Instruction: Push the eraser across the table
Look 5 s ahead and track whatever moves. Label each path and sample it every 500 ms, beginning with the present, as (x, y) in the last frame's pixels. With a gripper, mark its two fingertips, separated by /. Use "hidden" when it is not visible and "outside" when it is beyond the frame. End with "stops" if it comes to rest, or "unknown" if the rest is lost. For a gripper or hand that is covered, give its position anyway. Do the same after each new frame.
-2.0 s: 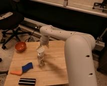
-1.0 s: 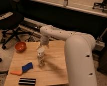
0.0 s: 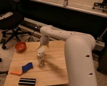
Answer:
robot's right gripper: (37, 49)/(47, 48) (37, 49)/(47, 48) (31, 49)/(42, 47) (26, 57)/(38, 52) (19, 63)/(32, 56) (21, 68)/(33, 62) (23, 70)/(34, 65) (23, 70)/(34, 65) (18, 73)/(29, 65) (14, 80)/(24, 68) outside/(20, 75)

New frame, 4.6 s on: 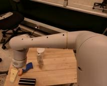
robot's right gripper: (13, 83)/(23, 69) outside/(18, 78) outside outside outside outside outside outside outside outside outside/(22, 85)

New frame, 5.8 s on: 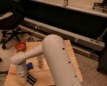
black and white striped eraser: (29, 78) (29, 78) (29, 78) (29, 77) (30, 75) (30, 72) (31, 70) stops
blue sponge: (27, 67) (27, 67) (27, 67) (27, 67) (28, 67) (28, 66) (28, 65) stops
robot's right gripper: (24, 83)/(24, 82) (24, 85)/(25, 85) outside/(27, 85) (27, 85)/(27, 84) (28, 79)/(28, 78) (30, 76)/(30, 75) (28, 74)/(28, 74) (26, 77)/(27, 77) (27, 80)/(27, 80) (27, 80)/(28, 79) (28, 76)/(29, 75)

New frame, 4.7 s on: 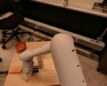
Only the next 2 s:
black and white striped eraser: (31, 70) (31, 69) (31, 66) (31, 63) (30, 61)
blue sponge: (28, 65) (28, 64) (28, 61) (28, 60) hidden
orange toy carrot: (16, 71) (16, 71) (16, 69) (16, 68) (17, 66)
robot's right gripper: (27, 79)/(28, 78) (29, 75)/(29, 74) (29, 71)/(29, 71) (29, 68)/(29, 67) (28, 65)/(29, 65)

